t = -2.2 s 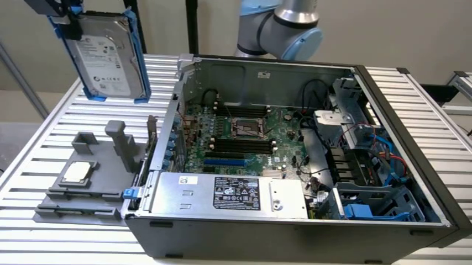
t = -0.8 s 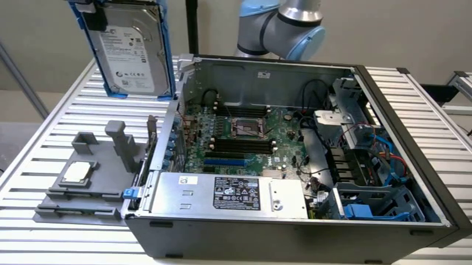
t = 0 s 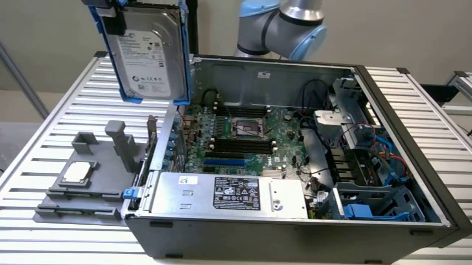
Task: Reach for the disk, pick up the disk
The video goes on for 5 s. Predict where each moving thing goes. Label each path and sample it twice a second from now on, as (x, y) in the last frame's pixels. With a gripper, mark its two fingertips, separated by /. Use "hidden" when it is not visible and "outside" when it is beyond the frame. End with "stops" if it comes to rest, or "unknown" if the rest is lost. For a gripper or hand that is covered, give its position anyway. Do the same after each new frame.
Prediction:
hard drive in blue caddy: (145, 53) (156, 56) (165, 58) (180, 63) (193, 66) (205, 70) (219, 74) (234, 77) (252, 82) (270, 87) (287, 91)
gripper: (123, 24)/(118, 32) (134, 27)/(129, 35) (146, 30)/(141, 38) (157, 33)/(154, 42) (169, 37)/(166, 46) (182, 40)/(180, 50) (196, 44)/(194, 54) (210, 48)/(209, 58) (226, 51)/(225, 62) (242, 55)/(242, 67) (259, 59)/(260, 71)

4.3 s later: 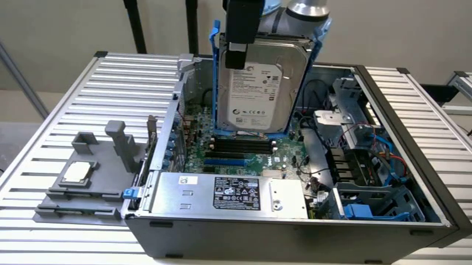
hard drive in blue caddy: (263, 85) (280, 89) (297, 93) (315, 96) (332, 101) (349, 105) (369, 109) (387, 113) (402, 119) (418, 125) (426, 129)
gripper: (235, 54)/(235, 65) (252, 58)/(253, 69) (269, 62)/(271, 73) (287, 65)/(291, 78) (306, 69)/(310, 82) (325, 74)/(330, 87) (344, 78)/(351, 91) (363, 82)/(371, 96) (383, 87)/(392, 101) (402, 91)/(413, 106) (416, 97)/(427, 113)

